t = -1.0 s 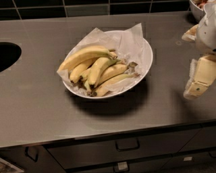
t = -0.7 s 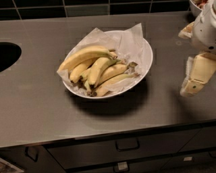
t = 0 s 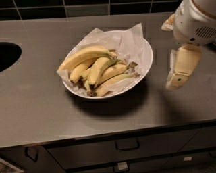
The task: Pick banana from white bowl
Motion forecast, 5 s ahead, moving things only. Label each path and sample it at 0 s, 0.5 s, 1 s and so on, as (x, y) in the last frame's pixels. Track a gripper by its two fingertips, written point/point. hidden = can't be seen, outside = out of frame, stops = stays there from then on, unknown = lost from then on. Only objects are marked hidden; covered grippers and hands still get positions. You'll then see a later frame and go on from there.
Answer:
robot gripper: (171, 88)/(163, 28) (153, 77)/(143, 20) (136, 67)/(124, 12) (125, 63)/(112, 14) (111, 60)/(98, 19) (108, 60)/(95, 18) (102, 60)/(90, 23) (96, 60)/(85, 30) (92, 58)/(83, 35) (91, 61)/(82, 39) (89, 64)/(81, 43)

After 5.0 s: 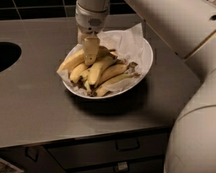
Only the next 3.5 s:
yellow banana: (86, 56) (86, 56) (86, 56) (86, 55) (86, 55) (89, 55) (96, 53) (105, 50)
robot gripper: (89, 64)/(81, 43) (88, 65)/(80, 45) (88, 66)/(81, 46) (88, 63)/(83, 49) (88, 61)/(84, 49) (91, 60)/(86, 47) (99, 58)/(93, 44) (109, 56)/(103, 41)

